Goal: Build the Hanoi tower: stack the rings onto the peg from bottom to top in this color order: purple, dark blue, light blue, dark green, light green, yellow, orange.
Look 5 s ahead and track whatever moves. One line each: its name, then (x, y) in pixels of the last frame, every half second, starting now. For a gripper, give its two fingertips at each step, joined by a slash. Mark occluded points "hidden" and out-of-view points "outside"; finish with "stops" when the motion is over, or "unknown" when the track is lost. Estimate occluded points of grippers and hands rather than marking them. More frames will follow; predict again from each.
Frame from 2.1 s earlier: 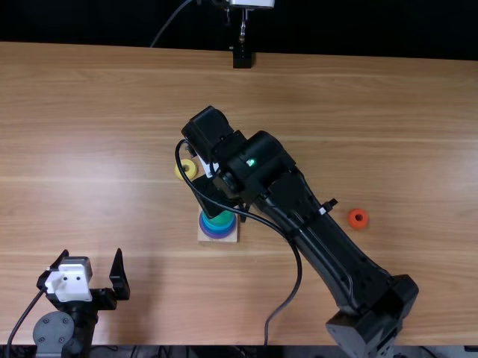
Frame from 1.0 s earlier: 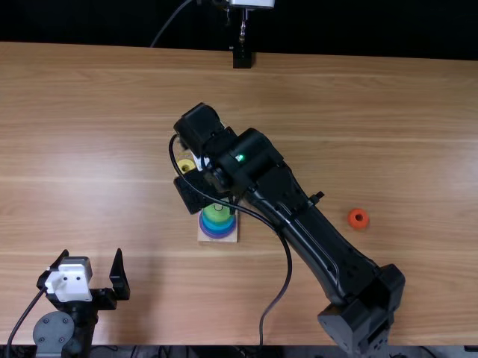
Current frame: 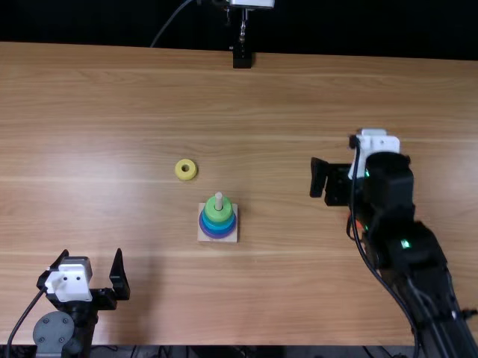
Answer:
robot's left gripper: (71, 252)/(121, 251) (71, 252)/(120, 251) (71, 252)/(121, 251) (71, 252)/(121, 251) (71, 252)/(121, 251) (71, 252)/(120, 251) (71, 252)/(120, 251) (69, 252)/(119, 251) (69, 254)/(119, 253) (56, 240)/(111, 238) (73, 209)/(126, 208)
robot's right gripper: (312, 159)/(361, 157) (350, 196)/(402, 197) (358, 226)/(409, 229) (354, 238)/(404, 240) (350, 245)/(399, 248) stops

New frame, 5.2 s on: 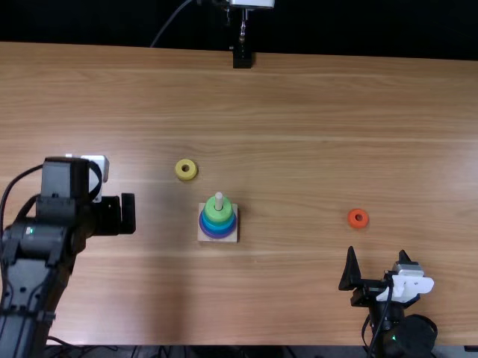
robot's left gripper: (79, 205)/(130, 204) (96, 186)/(145, 189) (131, 171)/(173, 183) (159, 162)/(199, 178) (163, 166)/(201, 181) (165, 161)/(203, 176) (165, 162)/(203, 177) (167, 167)/(200, 180) (174, 169)/(193, 177) (174, 169)/(194, 177) (162, 176)/(184, 184)

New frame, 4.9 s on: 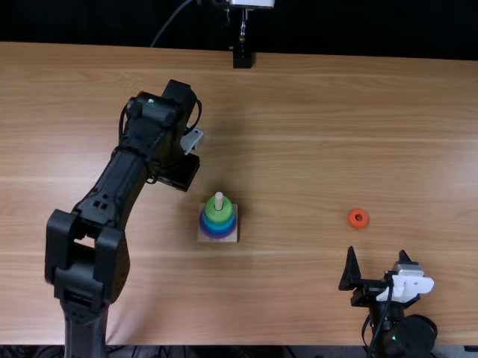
robot's left gripper: (164, 179)/(185, 187) (156, 171)/(180, 179) (156, 175)/(181, 183) (183, 184)/(208, 192) (198, 193)/(223, 202) (201, 195)/(226, 204) (207, 198)/(231, 207) (207, 198)/(232, 206) (204, 199)/(235, 210) (191, 171)/(233, 182) (125, 130)/(175, 130)

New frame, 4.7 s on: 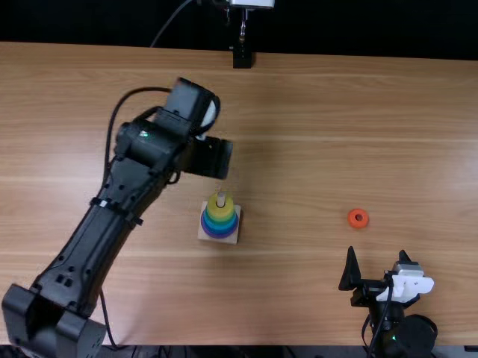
robot's left gripper: (179, 148)/(224, 156) (100, 139)/(151, 136) (74, 175)/(128, 177) (67, 230)/(119, 231) (71, 241)/(121, 243) (73, 247)/(124, 249) (70, 252)/(120, 252) stops
robot's right gripper: (351, 248)/(400, 250) (351, 248)/(400, 250) (351, 248)/(400, 250) (351, 248)/(400, 250) (351, 248)/(400, 250) (351, 248)/(400, 250) (351, 248)/(400, 250) (351, 248)/(400, 250) (351, 248)/(400, 250) (359, 245)/(410, 249) (372, 204)/(426, 209)

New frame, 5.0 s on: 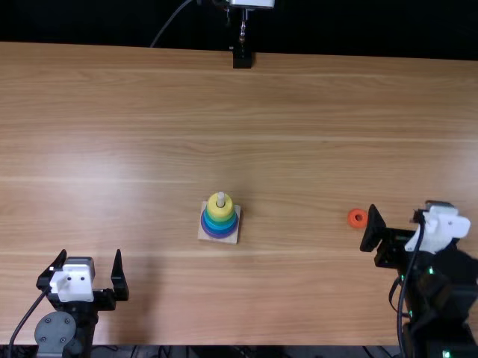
robot's right gripper: (372, 204)/(426, 209) (357, 198)/(405, 206) (343, 206)/(385, 217) (338, 208)/(380, 220) (335, 212)/(376, 223) (341, 211)/(378, 220) (351, 213)/(371, 218) (337, 210)/(357, 213) (316, 213)/(337, 212) (272, 191)/(295, 186) (224, 198)/(245, 189)

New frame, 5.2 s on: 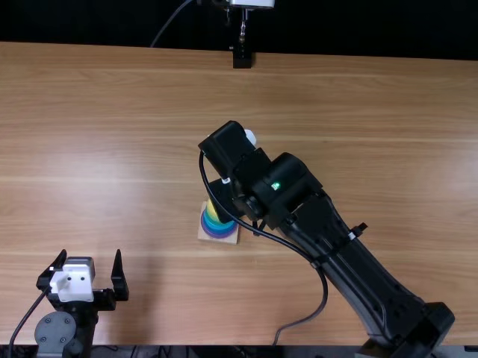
robot's right gripper: (216, 197)/(237, 186) (209, 197)/(230, 187) (205, 199)/(227, 188) (195, 203)/(231, 184) (219, 165)/(265, 151) (327, 145)/(377, 148) (363, 191)/(419, 192) (355, 236)/(408, 236) (349, 244)/(400, 244) (347, 249)/(397, 248) (347, 249)/(397, 248)

